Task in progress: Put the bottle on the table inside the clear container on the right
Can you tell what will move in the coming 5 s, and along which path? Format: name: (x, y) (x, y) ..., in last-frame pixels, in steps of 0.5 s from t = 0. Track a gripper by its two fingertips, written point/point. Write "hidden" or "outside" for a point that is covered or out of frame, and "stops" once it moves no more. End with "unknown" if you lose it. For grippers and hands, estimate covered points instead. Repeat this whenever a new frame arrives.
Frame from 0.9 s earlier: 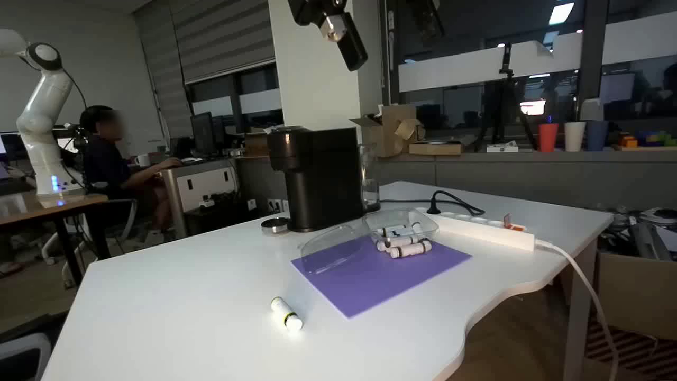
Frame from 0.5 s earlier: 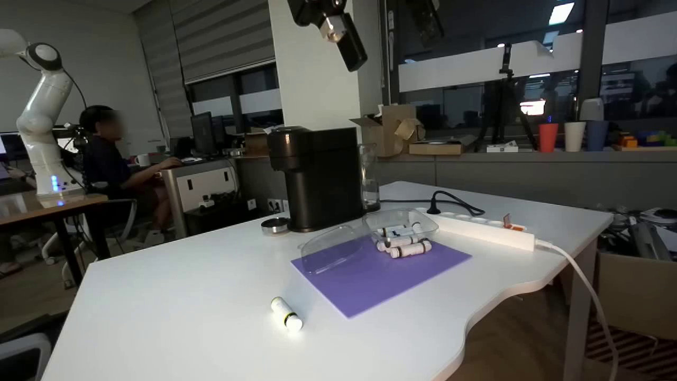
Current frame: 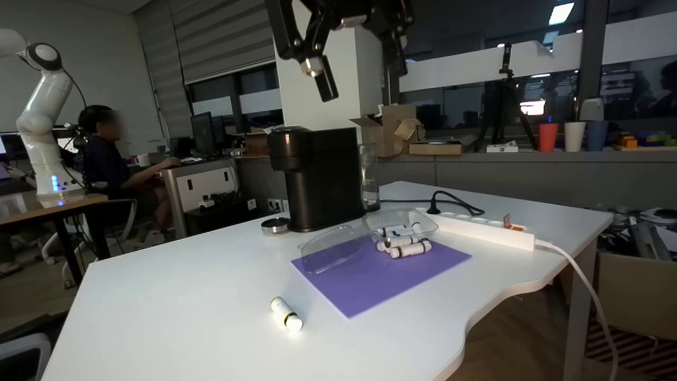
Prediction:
small white bottle with dark bands: (287, 314) (287, 314) (287, 314) (287, 314) (287, 314) (287, 314) hidden hidden hidden hidden (348, 211)
black two-finger gripper: (330, 99)/(399, 74) (321, 187)/(369, 154) (328, 232)/(364, 192) (317, 237)/(358, 198) (305, 242)/(353, 204) (294, 281)/(342, 240) (276, 320)/(324, 280) (268, 325)/(311, 295) (280, 308)/(308, 289) (296, 278)/(311, 269) (341, 212)/(355, 206)

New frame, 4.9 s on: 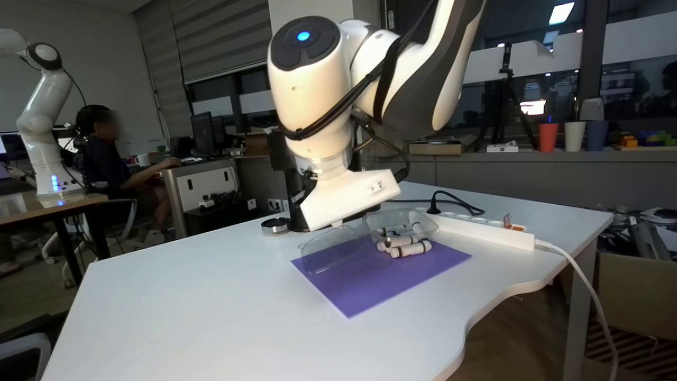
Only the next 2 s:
small white bottle with dark bands: (332, 216) (392, 199) (397, 198) (398, 199) (396, 222)
black two-finger gripper: (325, 217)/(340, 211) (384, 199)/(399, 195) (389, 198)/(404, 194) (390, 199)/(405, 195) (378, 203)/(415, 192)

